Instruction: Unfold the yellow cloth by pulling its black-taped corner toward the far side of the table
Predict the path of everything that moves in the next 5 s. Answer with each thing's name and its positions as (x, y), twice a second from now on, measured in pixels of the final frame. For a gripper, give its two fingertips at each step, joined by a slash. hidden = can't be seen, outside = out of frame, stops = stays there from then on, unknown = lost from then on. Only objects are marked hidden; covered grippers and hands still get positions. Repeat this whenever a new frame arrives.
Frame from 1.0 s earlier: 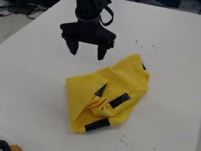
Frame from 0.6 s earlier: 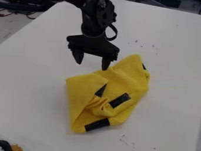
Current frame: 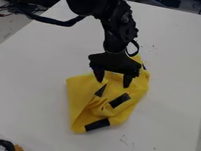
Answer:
yellow cloth with black tape: (107, 92) (107, 92) (107, 92) (109, 97) (111, 101) (110, 101) (110, 101) (110, 100) (115, 89) (110, 78) (108, 73)
black robot gripper: (100, 83)/(126, 88) (109, 97)/(135, 103) (113, 100)/(137, 106) (118, 103)/(135, 107) (122, 106)/(132, 107) (115, 105)/(137, 109) (116, 103)/(129, 105) (121, 97)/(128, 98) (114, 52)/(119, 53) (88, 40)/(93, 41) (85, 38)/(91, 40)

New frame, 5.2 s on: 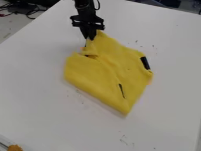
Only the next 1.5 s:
yellow cloth with black tape: (107, 71) (107, 72) (108, 67) (112, 57)
black robot gripper: (86, 39)/(92, 40) (82, 38)/(96, 41) (83, 27)/(98, 32) (87, 9)/(104, 15)

